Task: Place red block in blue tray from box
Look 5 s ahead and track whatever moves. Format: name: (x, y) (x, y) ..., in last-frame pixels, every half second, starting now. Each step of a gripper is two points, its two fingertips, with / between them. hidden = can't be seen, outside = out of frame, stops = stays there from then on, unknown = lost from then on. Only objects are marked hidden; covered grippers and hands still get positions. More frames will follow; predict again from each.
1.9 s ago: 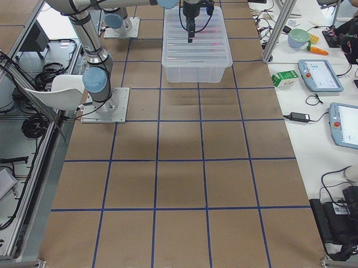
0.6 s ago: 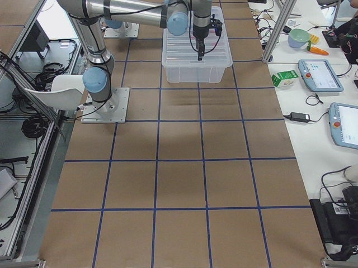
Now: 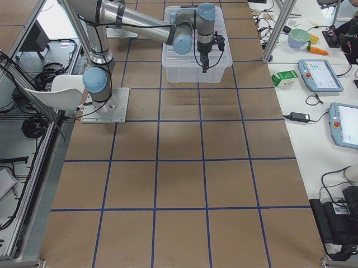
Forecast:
clear ribbed plastic lid: (196, 36) (196, 38) (196, 41) (197, 47) (197, 52) (196, 58) stops
robot's left gripper: outside outside outside outside outside outside outside outside/(188, 3) (189, 7)/(190, 14) (191, 18)/(192, 24) (191, 25)/(192, 31)
robot's right gripper: (203, 61)/(205, 72) (204, 65)/(206, 77) (205, 71)/(207, 82) (205, 78)/(209, 90) (205, 84)/(210, 96) (204, 91)/(210, 103) (204, 94)/(209, 107) (205, 92)/(210, 105) (204, 77)/(209, 90) (195, 61)/(199, 74) (197, 45)/(199, 57)

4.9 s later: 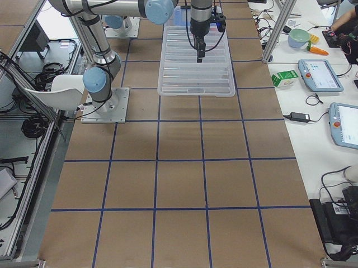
robot's left gripper: (191, 23)/(192, 29) (191, 29)/(192, 35) (191, 33)/(192, 39) (192, 36)/(193, 38) (196, 29)/(196, 31) (198, 8)/(199, 11) outside outside (196, 8)/(196, 10) (195, 13)/(195, 16) (195, 16)/(195, 18)
robot's right gripper: (197, 50)/(200, 63) (198, 38)/(200, 49) (199, 38)/(201, 49) (200, 37)/(202, 48) (200, 37)/(202, 48) (200, 38)/(202, 49) (200, 44)/(203, 55) (198, 66)/(203, 79) (192, 85)/(197, 100) (193, 100)/(196, 115) (193, 104)/(195, 118)

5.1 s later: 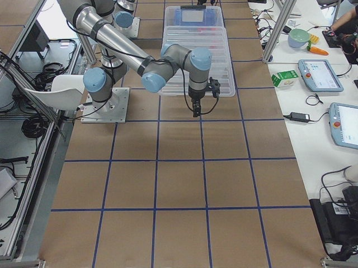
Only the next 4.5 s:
clear ribbed plastic lid: (196, 60) (197, 55) (197, 50) (197, 46) (197, 41) (196, 36) stops
robot's left gripper: (195, 16)/(195, 18) (196, 13)/(196, 18) (198, 3)/(198, 9) outside outside outside outside stops
robot's right gripper: (194, 102)/(196, 116) (196, 94)/(198, 107) (198, 86)/(199, 99) (200, 77)/(201, 89) (200, 70)/(202, 82) (201, 68)/(203, 80) (204, 61)/(207, 73) (197, 44)/(199, 55) (192, 34)/(194, 46) (192, 34)/(194, 45)

